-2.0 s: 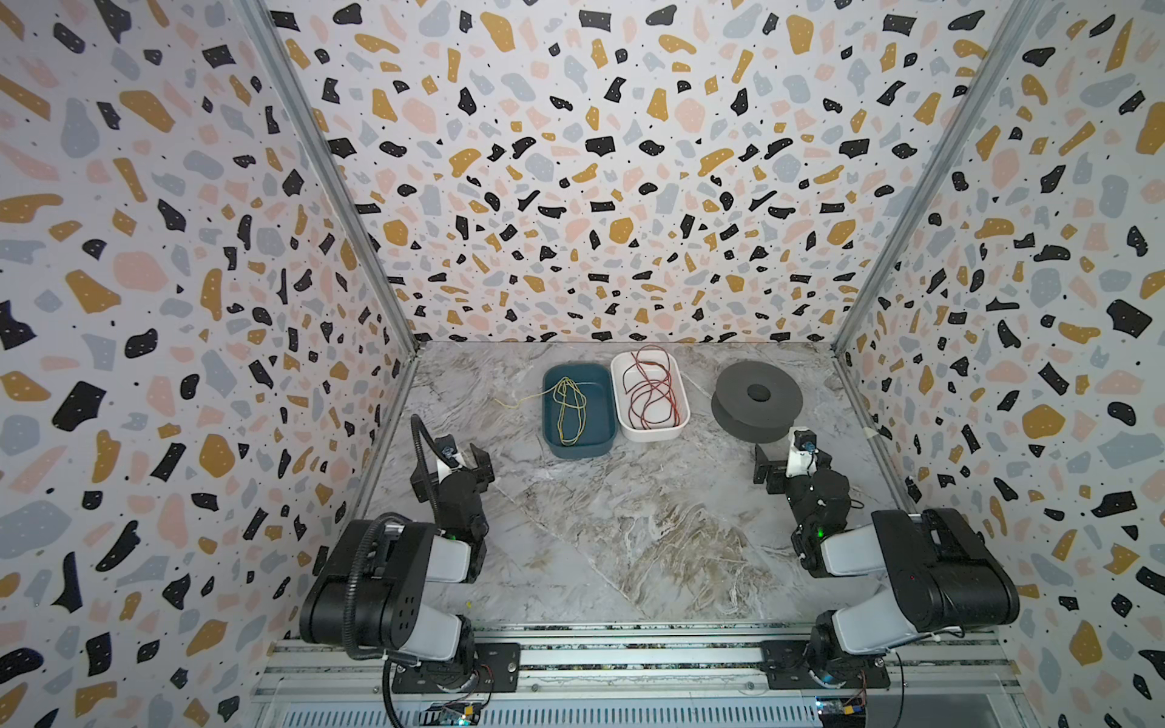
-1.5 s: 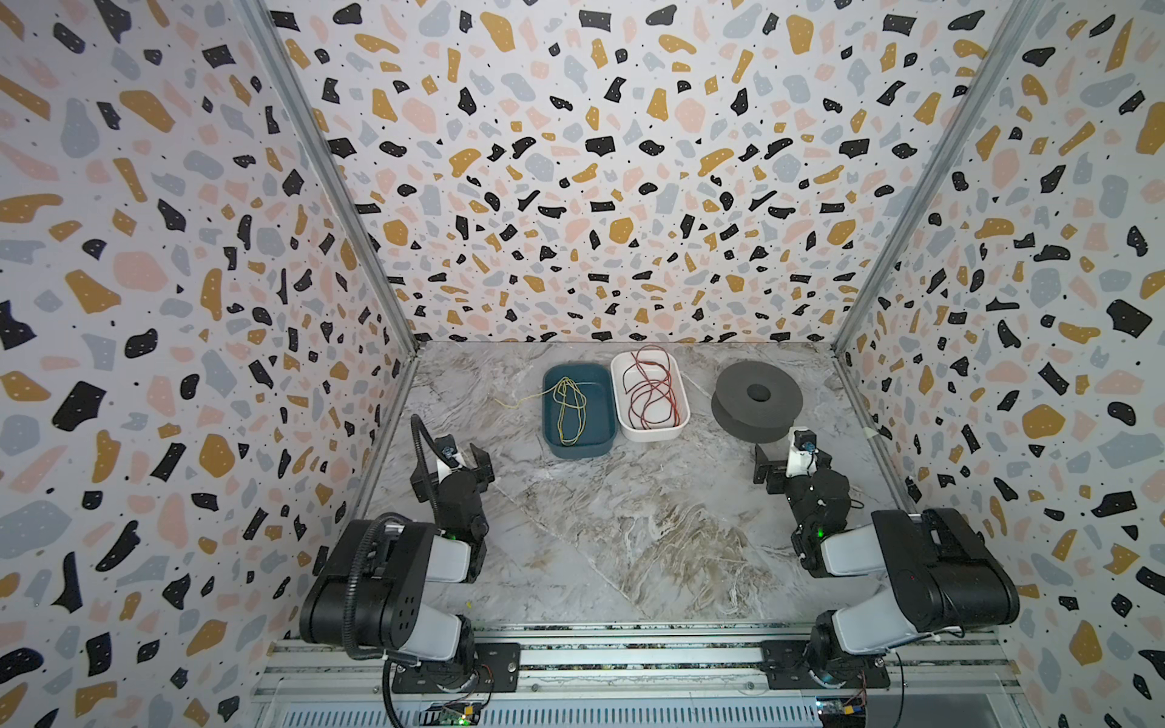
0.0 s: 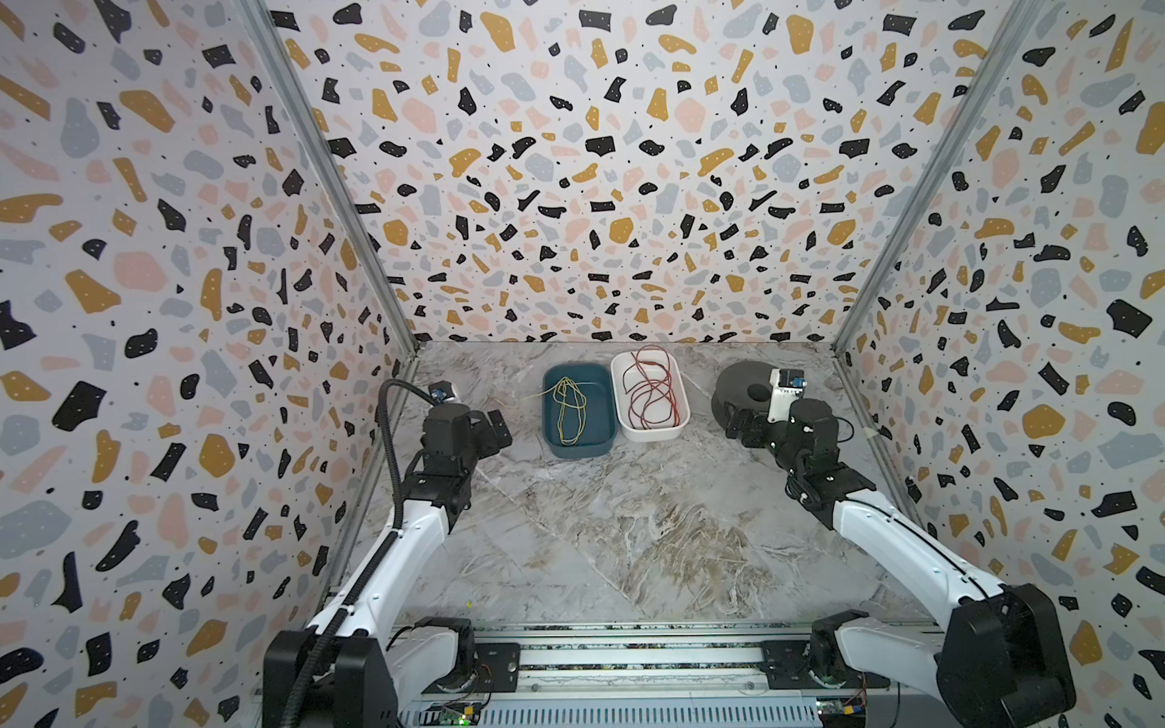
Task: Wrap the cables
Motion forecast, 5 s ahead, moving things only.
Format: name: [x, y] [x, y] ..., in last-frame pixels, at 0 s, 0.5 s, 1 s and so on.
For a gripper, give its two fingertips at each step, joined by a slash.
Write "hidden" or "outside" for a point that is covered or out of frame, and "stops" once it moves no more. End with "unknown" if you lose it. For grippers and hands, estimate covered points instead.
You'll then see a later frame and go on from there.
robot's left gripper: [451, 430]/[497, 415] [489, 433]/[533, 427] stops
robot's right gripper: [727, 401]/[769, 405] [685, 398]/[713, 400] [642, 388]/[668, 389] [629, 393]/[655, 392] [627, 405]/[652, 403] [637, 403]/[647, 402] [642, 403]/[643, 403] [648, 401]/[649, 401] [651, 389]/[652, 389] [660, 378]/[661, 378] [672, 375]/[673, 375]

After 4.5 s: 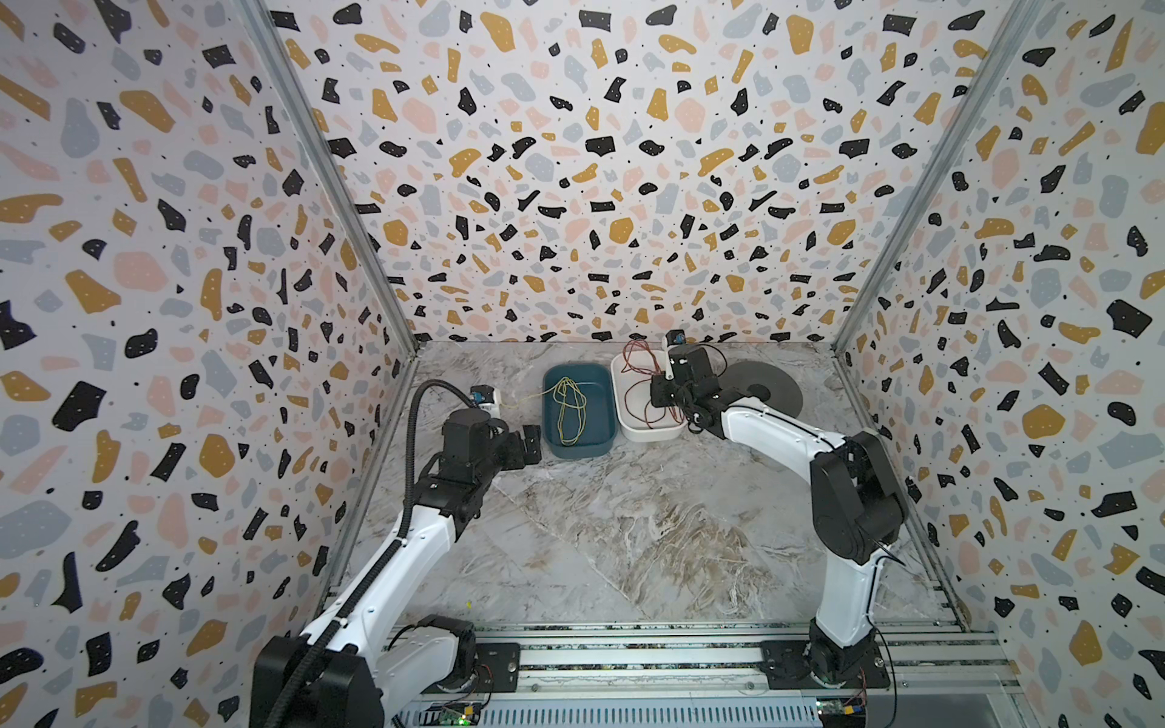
red cable: [650, 384] [657, 384] [655, 392] [647, 425] [656, 460] [658, 473] [661, 487] [663, 495] stops
robot's right gripper: [660, 378]/[661, 378] [672, 375]/[673, 375] [673, 377]/[674, 377] [668, 442]/[669, 441] [679, 492]/[680, 492] [668, 499]/[699, 486] [623, 465]/[651, 457] [600, 444]/[619, 443] stops

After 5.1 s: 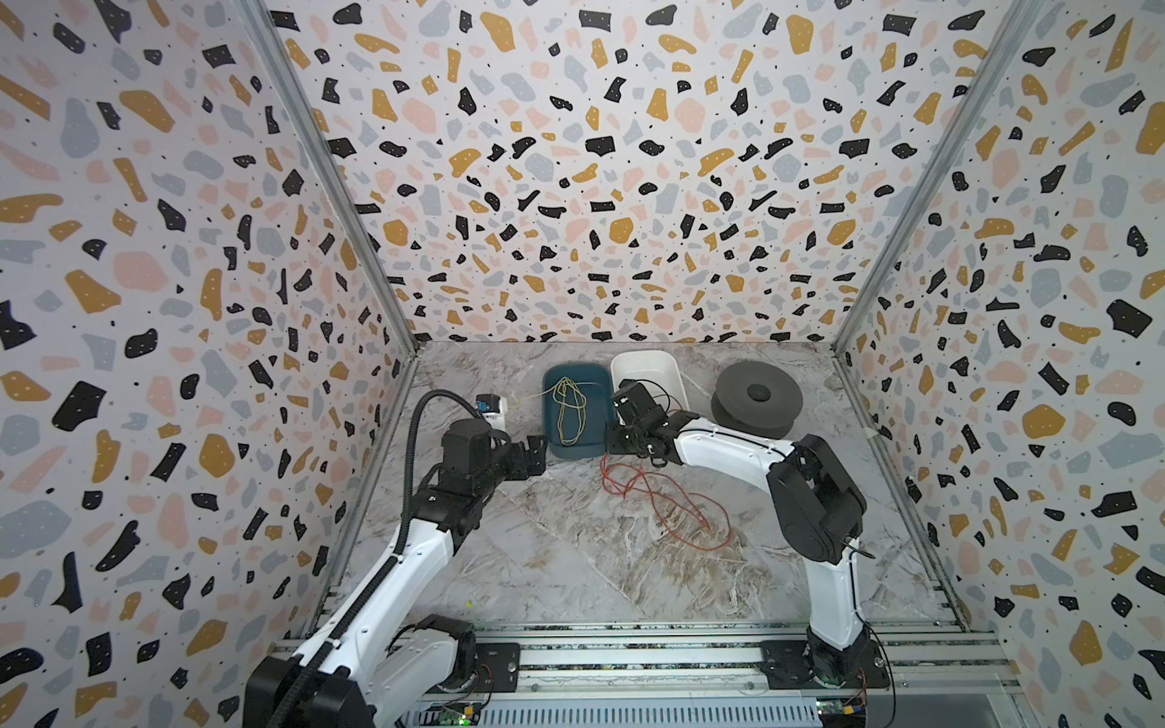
red cable: [664, 499] [664, 497] [664, 495] [664, 493] [642, 507] stops
robot's left gripper: [504, 441]/[546, 440] [504, 441]/[546, 440] [504, 441]/[546, 440] [503, 441]/[546, 440] [502, 441]/[544, 439] [499, 440]/[542, 438] [496, 440]/[539, 437] [500, 447]/[542, 441] [520, 476]/[556, 467] [537, 490]/[569, 480] [542, 497]/[573, 487]
robot's right gripper: [607, 437]/[616, 438] [611, 435]/[613, 435] [616, 426]/[617, 425] [629, 424]/[630, 423] [623, 480]/[624, 479] [620, 516]/[621, 515] [620, 535]/[620, 534] [621, 542]/[628, 532] [614, 535]/[636, 508] [634, 524]/[651, 509] [613, 529]/[623, 521]

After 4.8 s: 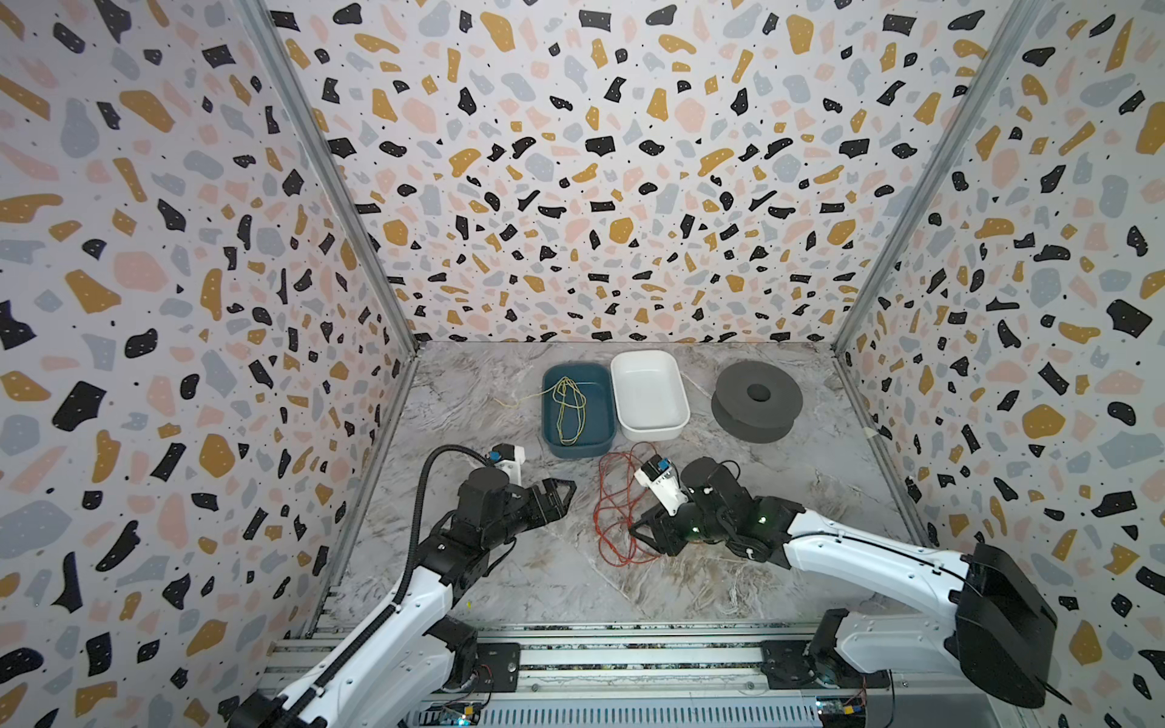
robot's right gripper: [628, 531]/[640, 521] [610, 541]/[616, 535] [607, 551]/[611, 547] [602, 553]/[605, 550] [594, 536]/[602, 530] [594, 539]/[602, 534] [594, 544]/[602, 539] [591, 547]/[599, 541] [593, 547]/[599, 543] [594, 546]/[599, 542] [617, 519]/[617, 519]

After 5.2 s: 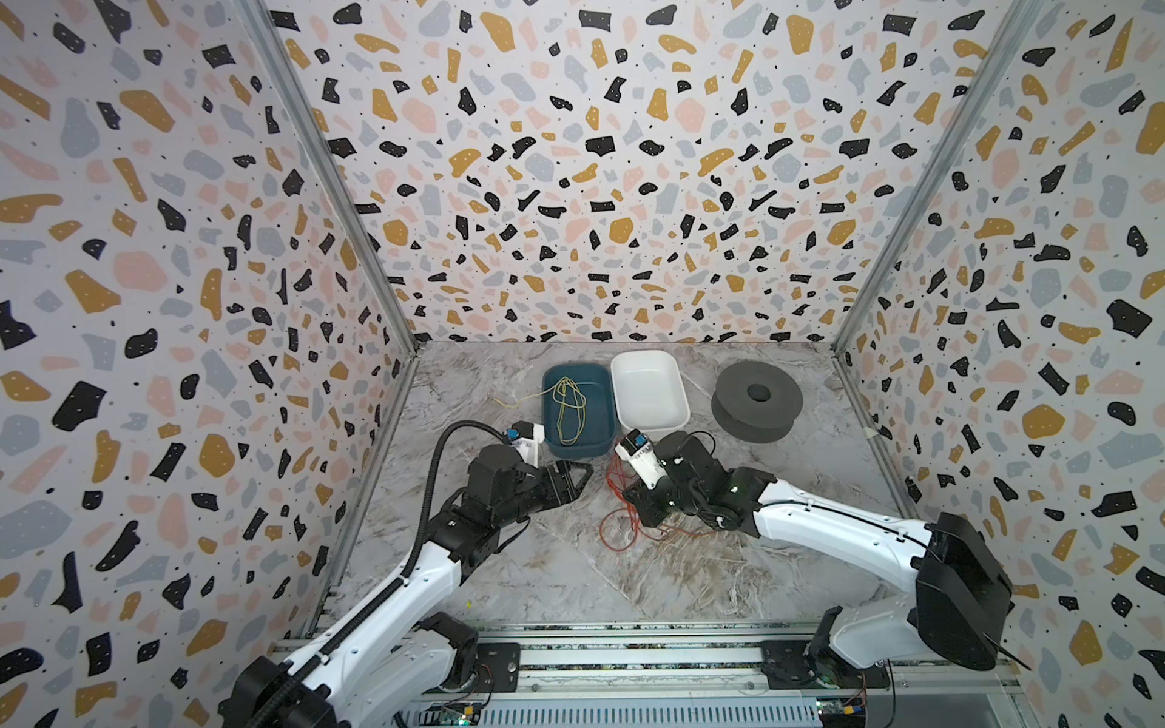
robot's left gripper: [568, 477]/[591, 470] [591, 474]/[606, 469] [601, 459]/[620, 455] [593, 480]/[610, 478] [611, 473]/[626, 474] [617, 471]/[629, 473] [620, 476]/[623, 476] [615, 465]/[615, 465] [573, 441]/[573, 441] [501, 412]/[501, 412] [488, 430]/[488, 430]
robot's right gripper: [622, 497]/[622, 497] [626, 483]/[627, 483] [641, 485]/[641, 485] [658, 472]/[658, 472] [657, 474]/[657, 474] [659, 472]/[659, 472] [660, 471]/[660, 471] [665, 468]/[665, 468] [678, 461]/[678, 461] [651, 476]/[651, 476] [674, 474]/[703, 464]

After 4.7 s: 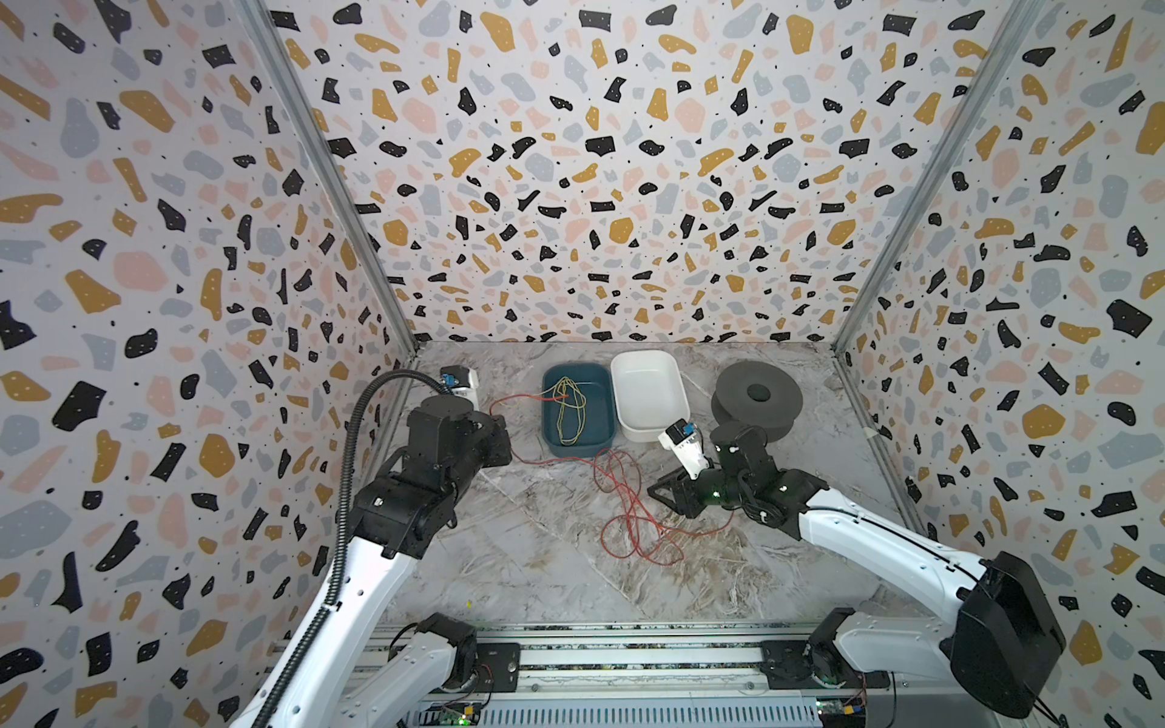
red cable: [624, 493] [625, 495] [626, 498] [628, 498] [640, 496] [663, 493] stops
robot's left gripper: [494, 419]/[494, 419] [484, 429]/[484, 429] [496, 442]/[496, 442] [497, 440]/[497, 440] [502, 441]/[502, 441] [540, 469]/[540, 469] [557, 477]/[557, 477] [556, 477]/[556, 477] [555, 482]/[555, 482] [552, 491]/[552, 491] [554, 495]/[554, 495]
robot's right gripper: [648, 491]/[657, 484] [694, 477]/[722, 475] [725, 503]/[745, 507] [731, 505]/[735, 505] [783, 484]/[783, 484] [829, 465]/[830, 466] [801, 420]/[825, 442] [786, 410]/[800, 429] [775, 406]/[782, 421] [775, 404]/[776, 409] [782, 392]/[783, 393]

